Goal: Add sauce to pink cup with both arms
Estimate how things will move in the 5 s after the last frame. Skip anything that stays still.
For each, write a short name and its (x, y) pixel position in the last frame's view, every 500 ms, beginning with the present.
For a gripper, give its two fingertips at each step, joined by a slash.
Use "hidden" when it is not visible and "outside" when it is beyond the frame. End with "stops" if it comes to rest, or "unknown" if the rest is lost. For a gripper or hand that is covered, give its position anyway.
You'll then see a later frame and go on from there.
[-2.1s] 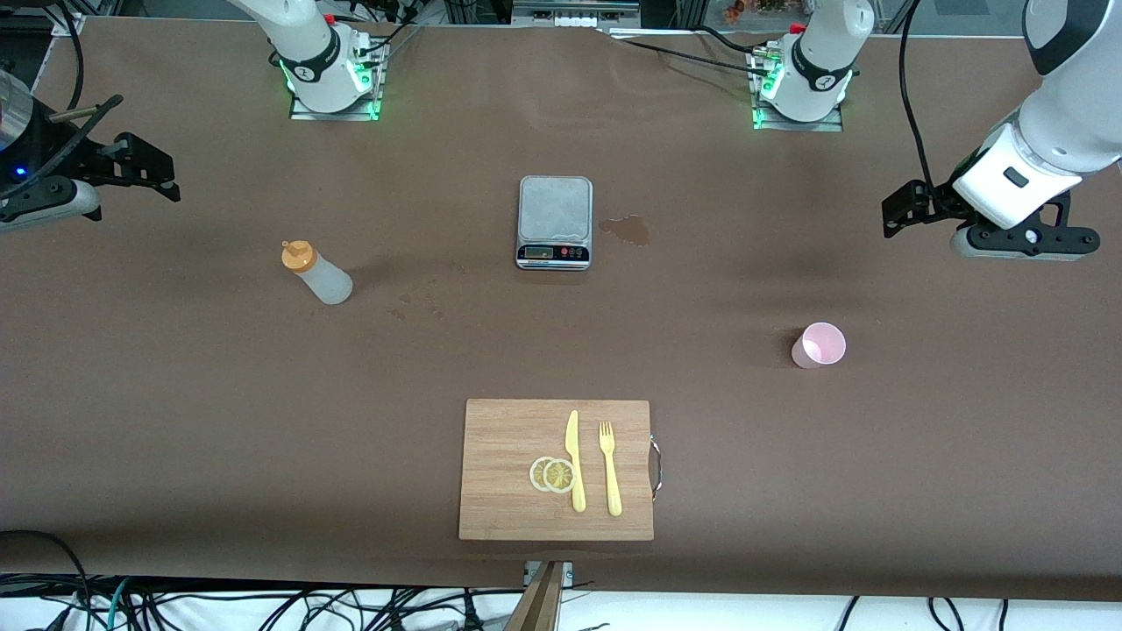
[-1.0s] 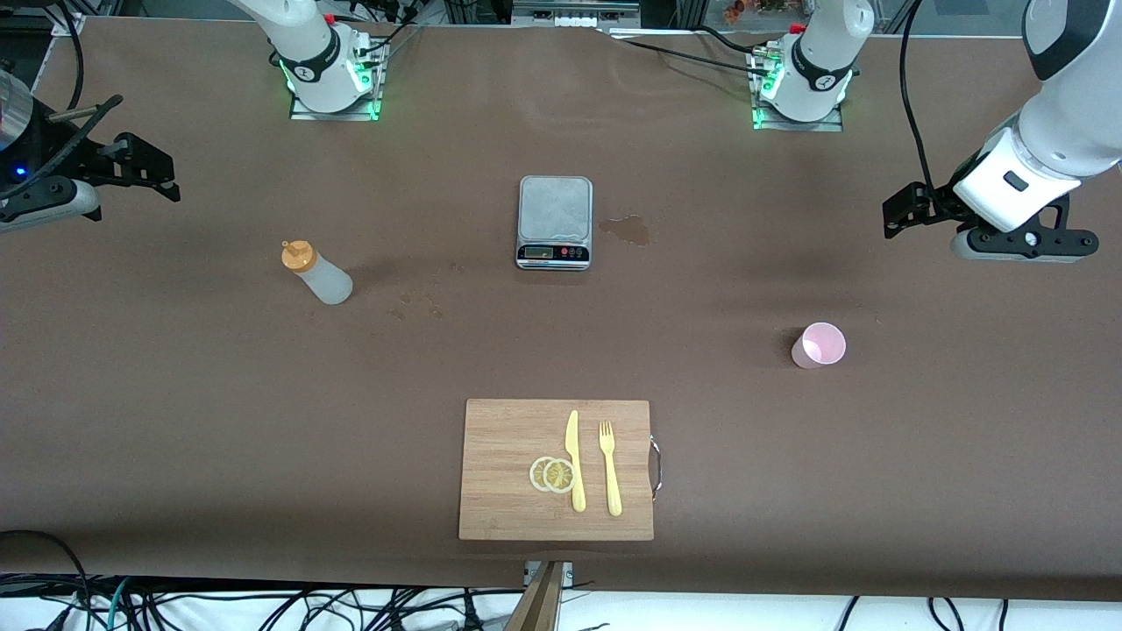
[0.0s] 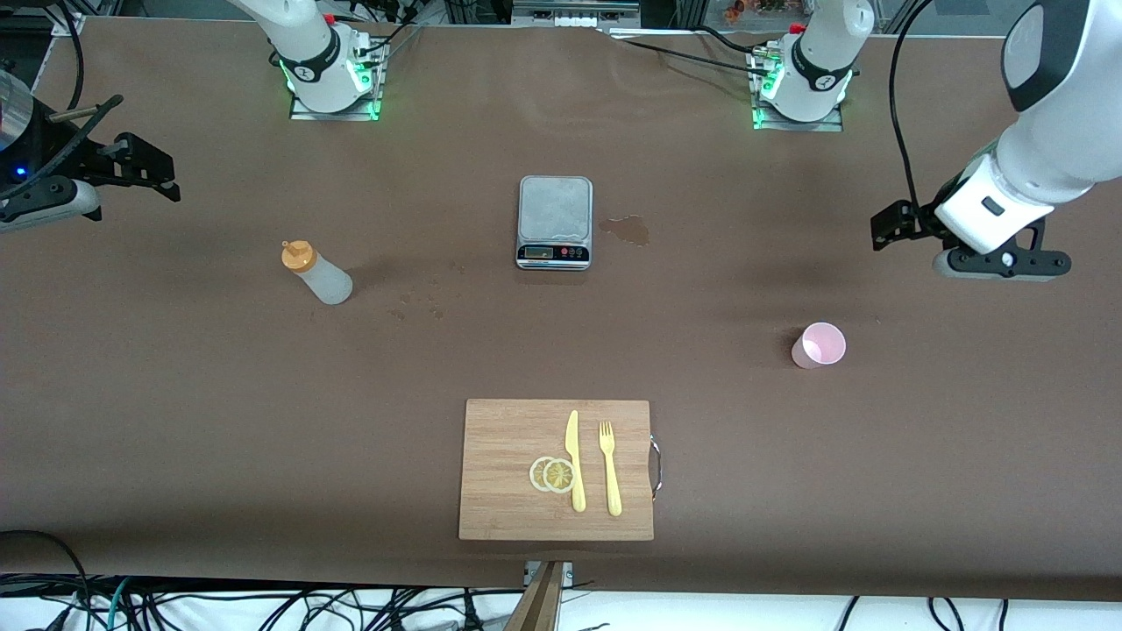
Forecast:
pink cup: (819, 345) (819, 345) (819, 345) (819, 345) (817, 347) (803, 335) (678, 272) hidden hidden hidden (559, 196)
robot's left gripper: (878, 244)/(941, 247) (850, 295)/(908, 301) (843, 333)/(892, 348) (823, 342)/(858, 354) (835, 349)/(838, 350) (827, 340)/(829, 341) (694, 273)/(696, 273) (594, 217)/(595, 217) (578, 205)/(579, 205) (564, 197)/(590, 201) (608, 191)/(661, 193)
robot's right gripper: (101, 213)/(174, 196) (101, 213)/(174, 196) (102, 214)/(174, 196) (101, 213)/(174, 196) (93, 214)/(166, 198) (95, 216)/(168, 200) (96, 216)/(168, 200) (106, 216)/(174, 187) (158, 224)/(204, 173) (193, 257)/(218, 197) (221, 285)/(229, 225)

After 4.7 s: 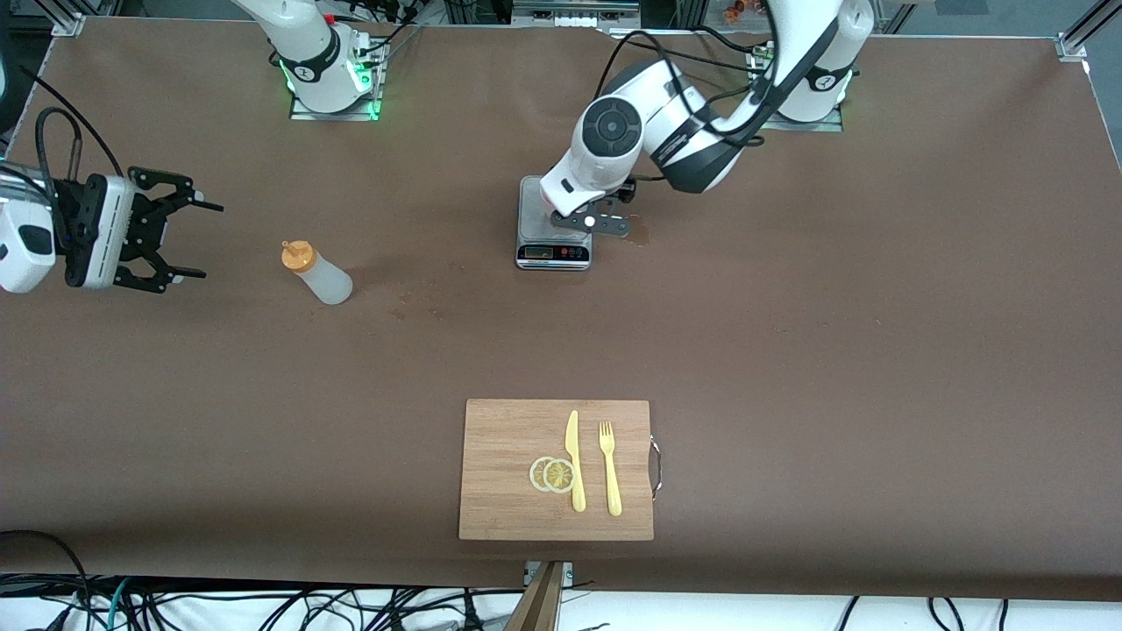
sauce bottle with orange cap: (319, 273) (319, 273) (319, 273) (319, 273) (319, 273) (322, 271) (327, 268) (336, 268) (350, 266) (375, 255) (417, 226)
robot's left gripper: (570, 192)/(609, 198) (653, 202)/(710, 198) (830, 236)/(892, 233) (865, 226)/(930, 224) (865, 221)/(931, 220) (863, 213)/(929, 213) stops
robot's right gripper: (204, 272)/(220, 212) (228, 286)/(233, 228) (248, 291)/(246, 238) (296, 294)/(289, 249) (318, 288)/(309, 246) (331, 280)/(321, 238) (348, 271)/(338, 235) (355, 264)/(351, 253) (378, 264)/(372, 252) (401, 257)/(397, 246) (433, 234)/(431, 223)

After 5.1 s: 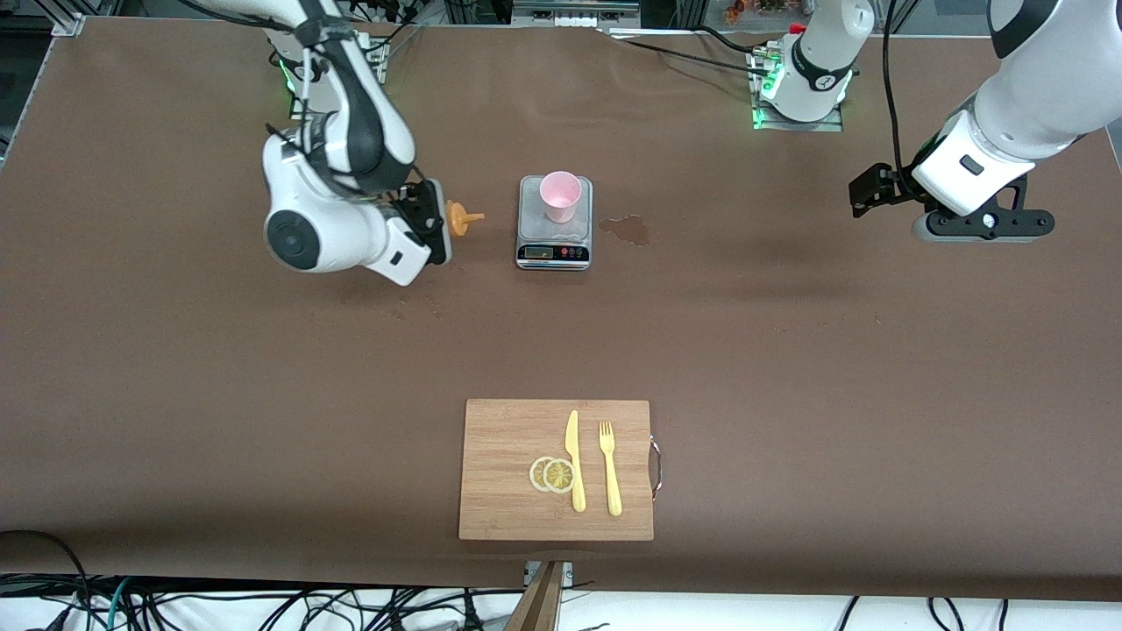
sauce bottle with orange cap: (424, 221) hidden hidden (484, 176) (495, 178) (498, 179) (494, 182) (476, 187) (418, 200) (361, 213) (303, 229)
robot's right gripper: (436, 230)/(435, 219) (457, 208)/(457, 197) (475, 193)/(476, 183) (486, 187)/(488, 176) (492, 190)/(494, 180) (490, 192)/(491, 183) (489, 195)/(490, 185) (482, 197)/(484, 186) (453, 199)/(453, 187) (389, 219)/(387, 206) (331, 233)/(326, 222)

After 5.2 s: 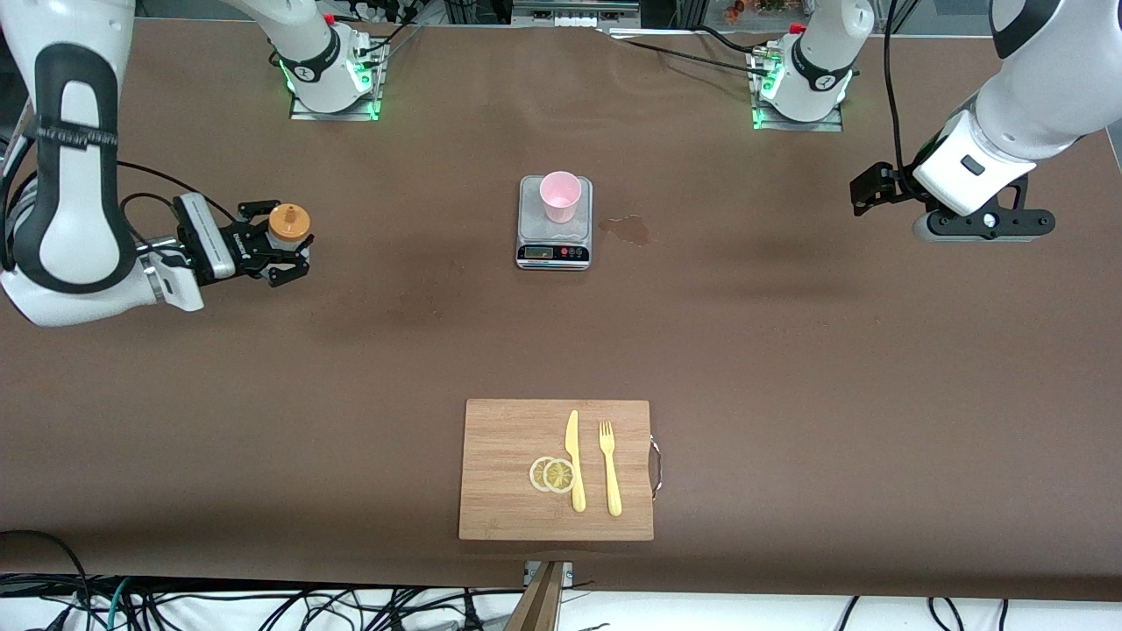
sauce bottle with orange cap: (286, 235) (291, 271) (309, 282) (329, 292) (349, 302) stops
robot's right gripper: (321, 236)/(316, 225) (317, 264)/(313, 255) (349, 285)/(345, 277) (368, 295)/(363, 284) (367, 313)/(353, 274) (331, 312)/(312, 272) (263, 316)/(248, 266) (214, 281)/(221, 222) (153, 227)/(198, 180) (107, 182)/(178, 158) (90, 181)/(162, 159)

